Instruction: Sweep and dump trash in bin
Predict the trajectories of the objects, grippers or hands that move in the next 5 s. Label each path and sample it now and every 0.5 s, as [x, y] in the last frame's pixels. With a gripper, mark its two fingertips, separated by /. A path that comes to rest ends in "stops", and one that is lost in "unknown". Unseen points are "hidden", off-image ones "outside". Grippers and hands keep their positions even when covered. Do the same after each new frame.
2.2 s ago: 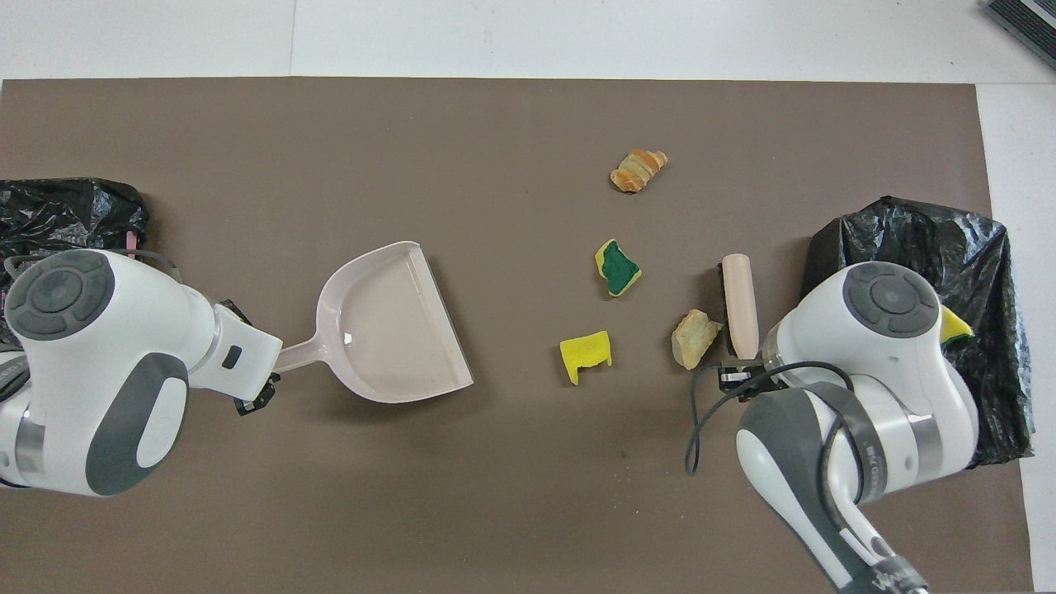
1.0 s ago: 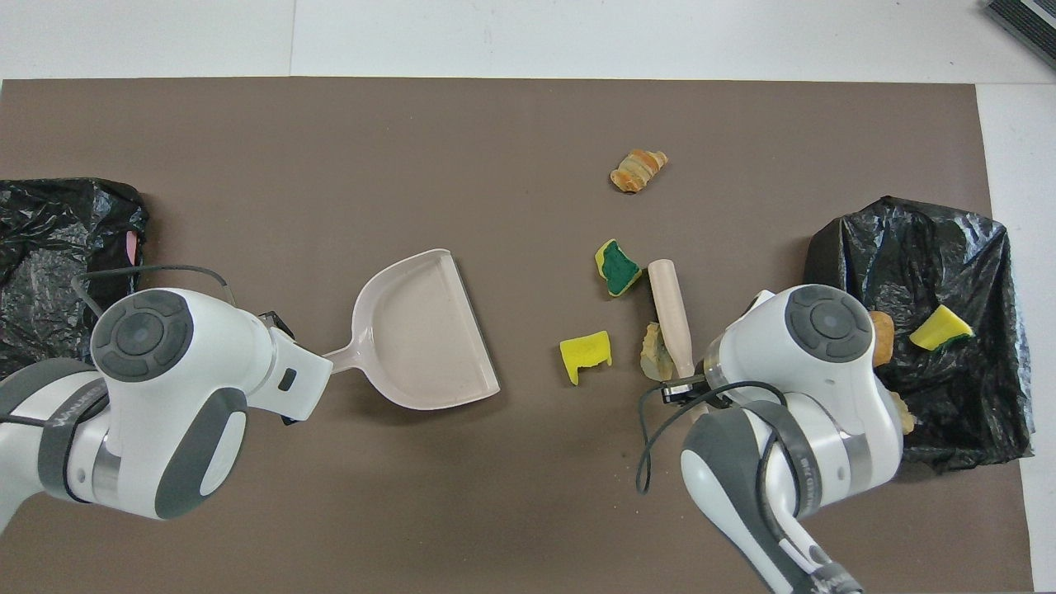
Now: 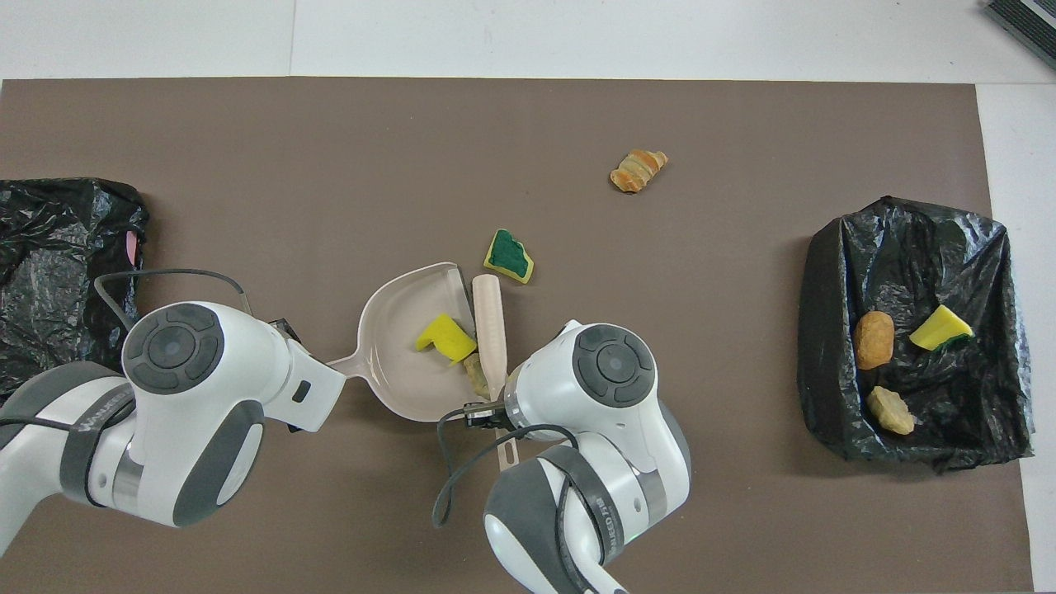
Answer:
beige dustpan: [414, 343] [414, 343] [407, 334] [404, 330] [404, 330] [404, 330] [404, 330] [403, 328] [396, 321] [370, 294] [294, 251]
beige hand brush: [495, 368] [533, 330] [664, 266] [701, 220] [655, 230] [594, 258] [534, 325] [481, 368] [492, 378] [499, 412] [477, 473]
yellow sponge piece: [446, 338] [412, 333] [405, 323] [401, 319] [401, 318] [401, 318] [397, 321] [383, 328] [376, 324] [349, 299] [269, 263]
green and yellow sponge piece: [508, 256] [508, 256] [508, 256] [508, 256] [508, 256] [506, 261] [473, 313] [431, 347] [434, 332] [412, 297] [336, 252]
small striped croissant: [639, 170] [639, 170] [639, 170] [639, 169] [593, 187] [534, 215] [474, 281] [424, 321] [420, 315] [397, 285] [320, 241]
pale tan food chunk: [478, 373] [465, 365] [457, 362] [454, 355] [454, 355] [454, 355] [445, 361] [422, 377] [423, 363] [401, 331] [326, 290]
robot's left gripper: [312, 388]/[306, 367] [312, 388]/[306, 367] [311, 387]/[303, 367] [312, 387]/[302, 367] [312, 387]/[302, 368] [312, 387]/[302, 368] [312, 388]/[302, 369] [312, 388]/[302, 369] [313, 386]/[301, 368] [291, 369]/[278, 353] [215, 337]/[199, 321]
robot's right gripper: [510, 417]/[493, 419] [553, 383]/[534, 385] [688, 308]/[671, 312] [733, 250]/[716, 257] [685, 247]/[670, 255] [617, 291]/[603, 299] [556, 368]/[542, 376] [494, 422]/[478, 428] [523, 423]/[505, 429] [544, 468]/[524, 473] [488, 532]/[468, 534]

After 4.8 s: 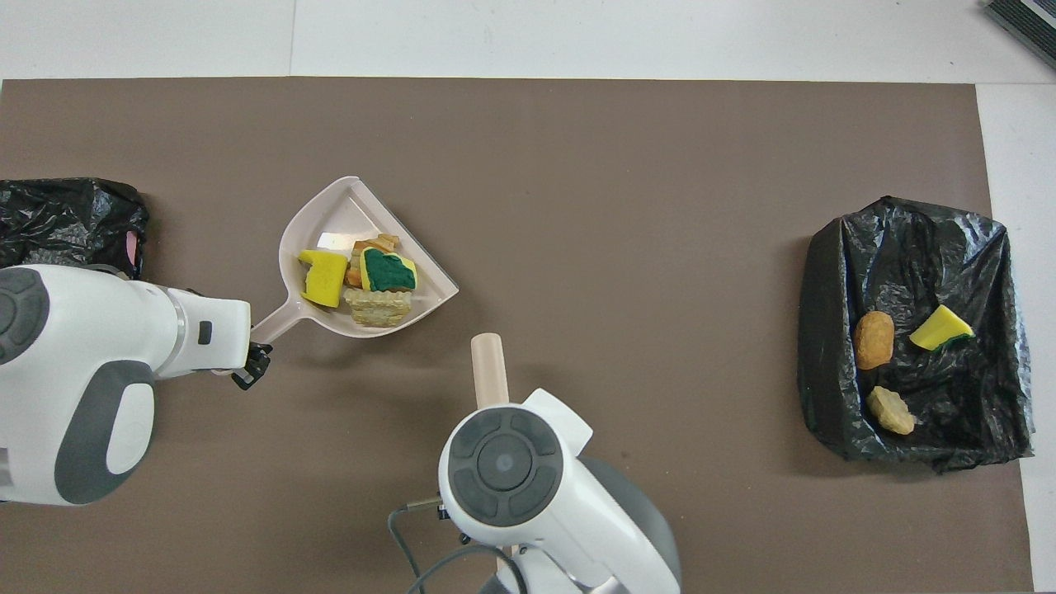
beige dustpan: [348, 269] [233, 233] [66, 231] [0, 271] [0, 309] [0, 346] hidden hidden hidden hidden [14, 209]
beige hand brush: [497, 441] [455, 508] [450, 520] [446, 517] [451, 507] [455, 498] [467, 498] stops
yellow sponge piece: [323, 277] [208, 248] [36, 251] hidden hidden hidden hidden hidden [3, 268] [10, 272] hidden
green and yellow sponge piece: [388, 271] [277, 233] [103, 227] [3, 262] [0, 302] hidden [23, 312] [56, 302] stops
small striped croissant: [373, 259] [261, 223] [94, 216] hidden hidden hidden [3, 303] [13, 314] stops
pale tan food chunk: [378, 305] [267, 274] [93, 270] [0, 295] hidden hidden [11, 371] [41, 383] stops
robot's left gripper: [263, 348]/[248, 332] [137, 330]/[120, 314] outside outside outside outside outside outside outside outside outside
robot's right gripper: [517, 500]/[496, 502] [468, 563]/[448, 564] [460, 565]/[442, 566] [454, 564]/[436, 565] [459, 554]/[441, 554] [464, 549]/[433, 549] [486, 526]/[416, 526] [549, 485]/[470, 497] [640, 402]/[557, 421] [768, 337]/[684, 366] [868, 310]/[780, 332]

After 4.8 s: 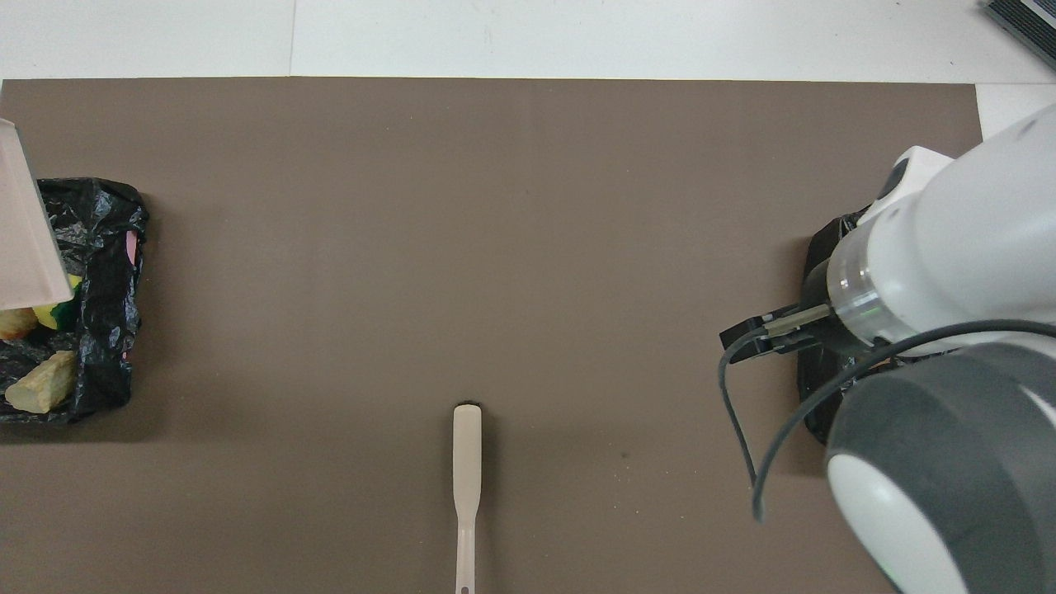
beige dustpan: [0, 223] [43, 182] [215, 211] [386, 214] [450, 224] [455, 229] stops
robot's left gripper: outside outside [154, 318]/[127, 308] [367, 317]/[342, 313] [459, 312]/[438, 312] [465, 314]/[444, 314] [470, 311]/[446, 313] [476, 300]/[415, 305] [371, 275]/[308, 277] [246, 280]/[174, 274] [172, 272]/[87, 266]
robot's right gripper: [834, 319]/[746, 344] [942, 301]/[850, 312] [1018, 280]/[924, 279] [1029, 291]/[936, 287] stops

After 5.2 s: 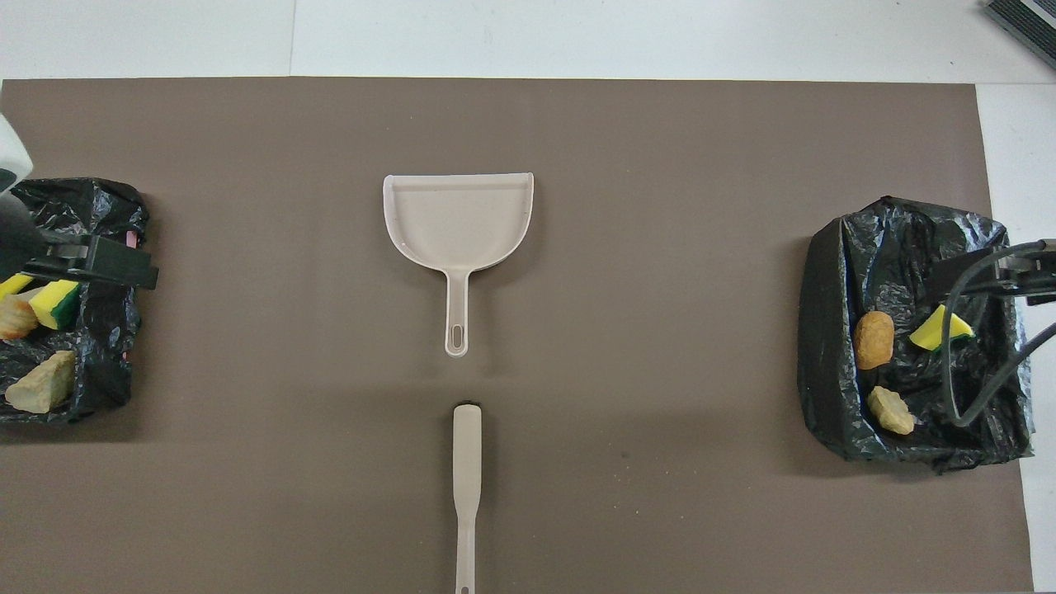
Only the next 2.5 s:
robot's left gripper: [142, 278]/[51, 271] [88, 278]/outside [94, 273]/outside [94, 269]/outside [92, 274]/outside [90, 278]/outside

